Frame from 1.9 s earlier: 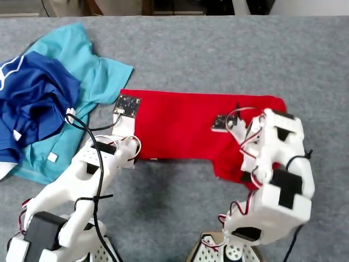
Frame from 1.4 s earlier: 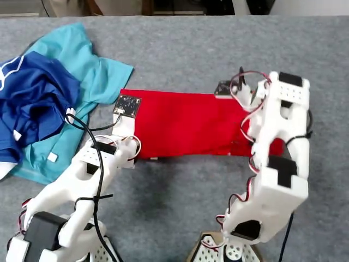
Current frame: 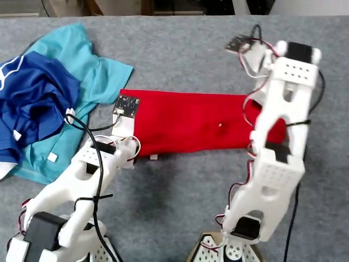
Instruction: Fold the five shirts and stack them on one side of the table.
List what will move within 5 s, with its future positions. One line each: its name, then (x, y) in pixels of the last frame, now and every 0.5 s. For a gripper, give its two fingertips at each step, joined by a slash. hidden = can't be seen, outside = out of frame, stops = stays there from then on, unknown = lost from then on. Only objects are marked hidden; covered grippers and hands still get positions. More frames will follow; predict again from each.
red shirt: (198, 122) (198, 122) (198, 122) (196, 120) (187, 119) (185, 119) (200, 120) (211, 120) (219, 120) (228, 121) (231, 127)
left gripper: (127, 156)/(133, 158) (112, 131)/(121, 131) (116, 129)/(129, 129) (117, 126)/(130, 127) (112, 124)/(118, 124) (112, 113)/(115, 114) (158, 109)/(161, 110) (192, 111)/(195, 112) (221, 113)/(224, 115) (249, 116)/(253, 118) (222, 107)/(232, 111)
right gripper: (253, 102)/(261, 102) (269, 139)/(277, 142) (282, 153)/(288, 156) (285, 154)/(291, 158) (285, 154)/(291, 158) (294, 156)/(300, 160) (297, 157)/(303, 161) stops

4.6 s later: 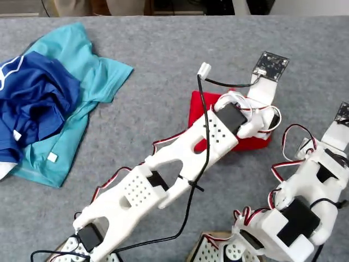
red shirt: (230, 121) (231, 128) stops
left gripper: (255, 116)/(259, 118) (213, 105)/(226, 110) (136, 114)/(148, 115) (127, 117)/(140, 120) (117, 143)/(129, 145) (116, 148)/(127, 150) (116, 146)/(128, 147) (130, 137)/(142, 138) (164, 121)/(174, 124) (190, 108)/(198, 111) (187, 105)/(192, 107)
right gripper: (297, 157)/(303, 161) (297, 157)/(303, 161) (289, 139)/(297, 142) (238, 116)/(246, 115) (233, 126)/(238, 126) (259, 106)/(262, 106) (271, 97)/(274, 98) (269, 109)/(273, 110) (278, 110)/(283, 112) (286, 111)/(292, 114) (286, 107)/(292, 110)

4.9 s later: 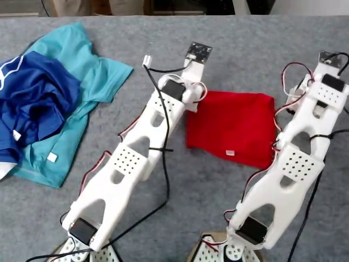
red shirt: (232, 126) (232, 126) (232, 126) (232, 126) (232, 126) (232, 126) (232, 126) (231, 126) (237, 117) (249, 102) (261, 87)
left gripper: (188, 106)/(192, 108) (187, 99)/(191, 101) (169, 115)/(176, 118) (151, 131)/(161, 134) (134, 148)/(145, 151) (118, 166)/(129, 169) (112, 174)/(122, 176) stops
right gripper: (287, 110)/(293, 113) (284, 97)/(291, 100) (282, 94)/(288, 97) (280, 91)/(286, 93) (274, 99)/(281, 101) (263, 124)/(272, 126) (254, 138)/(264, 140) (251, 141)/(257, 143) (257, 130)/(261, 131) (268, 109)/(272, 109) (279, 87)/(282, 88)

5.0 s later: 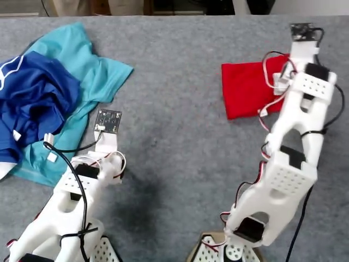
red shirt: (261, 87) (268, 94) stops
blue shirt with white logo: (31, 103) (31, 103) (31, 103) (31, 103) (31, 103) (31, 103) (41, 105) (82, 118) (91, 142) (99, 166) (106, 162)
left gripper: (112, 174)/(122, 176) (112, 174)/(122, 176) (92, 150)/(105, 150) (40, 153)/(58, 157) (13, 149)/(29, 146) (2, 141)/(14, 136) (30, 138)/(33, 137) (97, 143)/(101, 145) (67, 162)/(74, 161) (37, 181)/(47, 177) (37, 180)/(47, 177)
right gripper: (279, 87)/(282, 88) (293, 84)/(297, 85) (296, 83)/(305, 86) (284, 112)/(294, 110) (252, 130)/(263, 126) (240, 137)/(250, 132) (240, 137)/(250, 132) (229, 135)/(239, 130) (174, 127)/(183, 121) (119, 118)/(127, 112) (137, 119)/(142, 115)

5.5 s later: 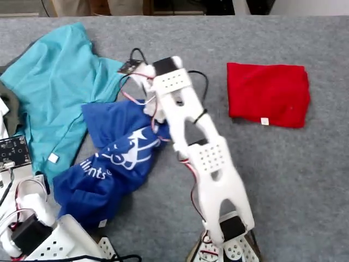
blue shirt with white logo: (113, 157) (141, 163) (166, 173) (171, 176) (171, 176) (171, 176) (171, 176) (172, 159) (181, 123) (182, 112) (181, 131)
left gripper: (36, 179)/(46, 176) (41, 176)/(53, 172) (49, 172)/(65, 167) (58, 166)/(76, 163) (63, 175)/(84, 171) (64, 183)/(86, 178) (64, 183)/(86, 178) (64, 183)/(86, 178) (60, 166)/(81, 161) (58, 159)/(80, 154) (69, 150)/(90, 147)
right gripper: (154, 120)/(157, 118) (191, 145)/(195, 143) (224, 186)/(227, 184) (230, 168)/(239, 164) (200, 121)/(209, 117) (190, 116)/(198, 113) (191, 118)/(196, 116) (189, 91)/(193, 89) (204, 34)/(209, 32) (210, 20)/(217, 15) (199, 71)/(204, 67)

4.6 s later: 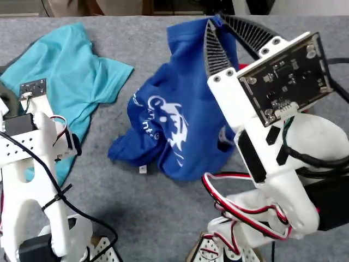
blue shirt with white logo: (182, 111) (181, 136) (183, 139) (181, 144) (179, 149) (178, 158) (178, 169) (176, 172) stops
left gripper: (58, 158)/(80, 153) (71, 147)/(92, 145) (125, 152)/(143, 155) (110, 164)/(121, 166) (94, 176)/(99, 177) (82, 190)/(87, 191) (80, 204)/(86, 204) (85, 141)/(105, 146) (154, 117)/(167, 121) (161, 120)/(173, 123) (168, 122)/(179, 126)
right gripper: (210, 19)/(218, 14) (196, 83)/(200, 80) (229, 104)/(233, 102) (244, 104)/(248, 102) (258, 104)/(263, 102) (273, 104)/(277, 103) (292, 112)/(296, 111) (282, 146)/(286, 147) (260, 165)/(264, 166) stops

